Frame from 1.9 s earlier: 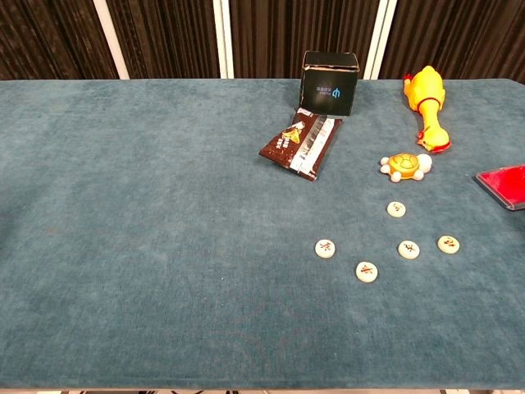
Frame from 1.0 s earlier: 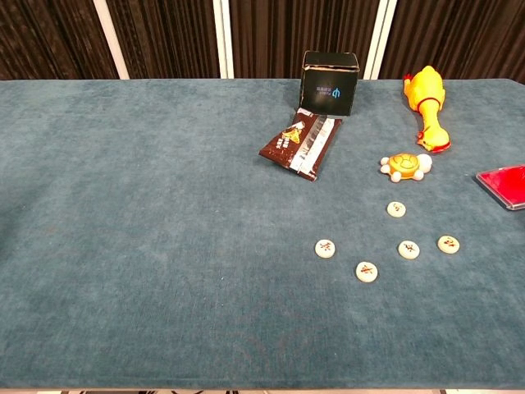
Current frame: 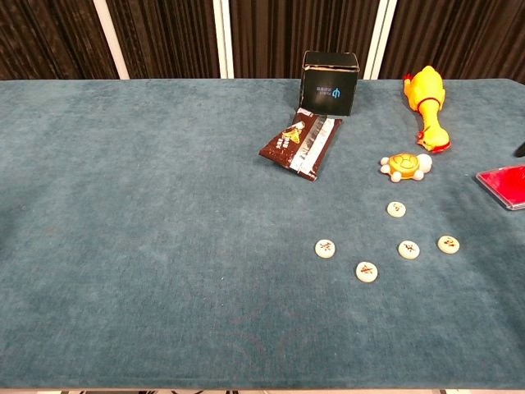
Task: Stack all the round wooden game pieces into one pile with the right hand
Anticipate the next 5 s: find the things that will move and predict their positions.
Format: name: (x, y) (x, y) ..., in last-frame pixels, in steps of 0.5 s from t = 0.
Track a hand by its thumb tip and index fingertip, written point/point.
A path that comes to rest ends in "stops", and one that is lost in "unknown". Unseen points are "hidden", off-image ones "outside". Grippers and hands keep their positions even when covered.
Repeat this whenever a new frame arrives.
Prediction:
round wooden game piece: (449, 245) (449, 245) (449, 245) (449, 245) (447, 241) (442, 235) (412, 241) (404, 244) (411, 246) stops
right robot hand: (523, 198)/(518, 154) (472, 235)/(451, 190) (457, 257)/(439, 221) (451, 254)/(439, 226) (449, 251)/(441, 230) (445, 244)/(438, 225) (416, 252)/(407, 231) (407, 254)/(399, 233) (413, 256)/(406, 236) stops

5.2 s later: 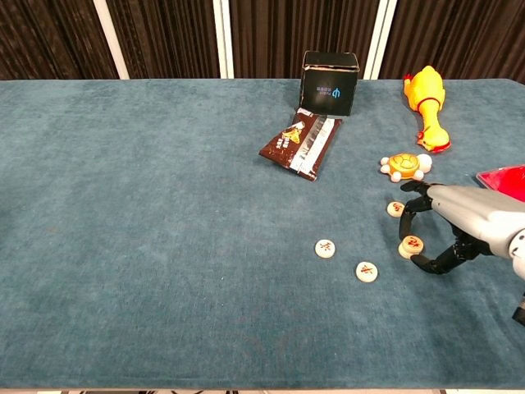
round wooden game piece: (396, 209) (396, 209) (396, 209) (396, 209) (396, 209) (395, 209) (389, 196) (406, 228) (411, 235) (415, 239) (416, 241)
right robot hand: (413, 259)/(404, 236) (409, 243)/(395, 218) (394, 213)/(381, 185) (394, 216)/(385, 195) (400, 218)/(395, 202) (400, 217)/(395, 201) (395, 204)/(389, 187) (413, 238)/(404, 218) (418, 245)/(409, 225) (423, 248)/(414, 230) (424, 250)/(414, 231)

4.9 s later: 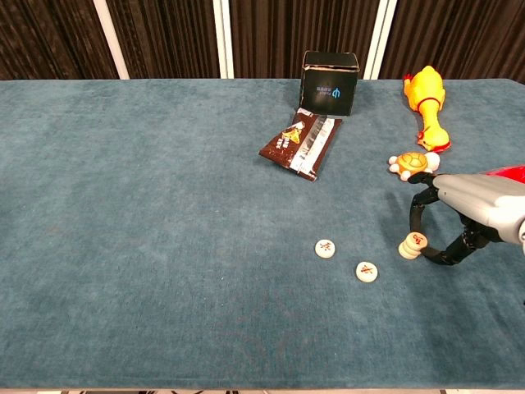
right robot hand: (424, 250)/(415, 231) (422, 250)/(412, 231) (423, 252)/(411, 230) (423, 251)/(410, 229) (412, 249)/(392, 217) (393, 262)/(371, 225) (389, 275)/(371, 242) (384, 278)/(368, 247) (381, 284)/(367, 257) (377, 286)/(365, 260) (375, 287)/(363, 263)

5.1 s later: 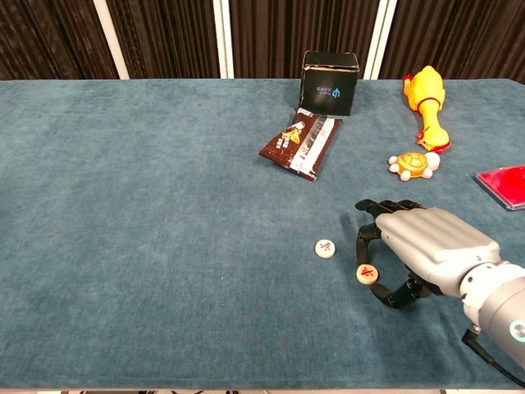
round wooden game piece: (367, 274) (367, 276) (367, 269) (377, 246) (400, 222) (413, 228) (416, 234) stops
right robot hand: (374, 287)/(363, 263) (372, 288)/(362, 265) (372, 279)/(363, 257) (383, 256)/(373, 234) (406, 232)/(396, 210) (419, 238)/(409, 216) (422, 244)/(412, 222) stops

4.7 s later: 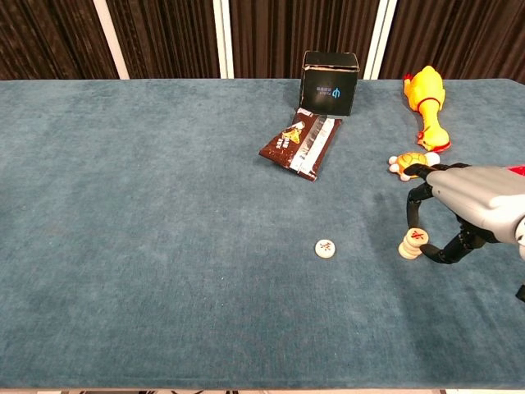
round wooden game piece: (325, 249) (325, 249) (325, 249) (325, 249) (325, 249) (325, 249) (325, 249) (325, 250) (324, 249) (344, 235) (386, 220)
right robot hand: (423, 248)/(413, 226) (423, 247)/(412, 225) (422, 247)/(411, 225) (419, 247)/(407, 224) (394, 248)/(379, 222) (357, 253)/(342, 224) (336, 259)/(324, 232) (331, 261)/(322, 238) (330, 259)/(322, 238) (350, 246)/(341, 224) (392, 231)/(382, 209)

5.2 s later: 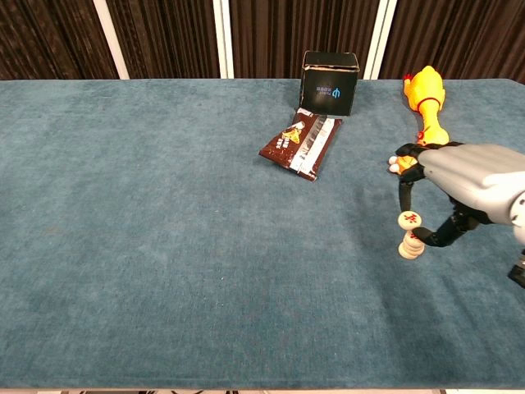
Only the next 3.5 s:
round wooden game piece: (409, 221) (414, 228) (420, 231) stops
right robot hand: (416, 232)/(405, 209) (420, 238)/(410, 217) (426, 241)/(416, 219) (427, 242)/(416, 221) (428, 244)/(416, 221) (434, 238)/(419, 211) (449, 218)/(427, 174) outside

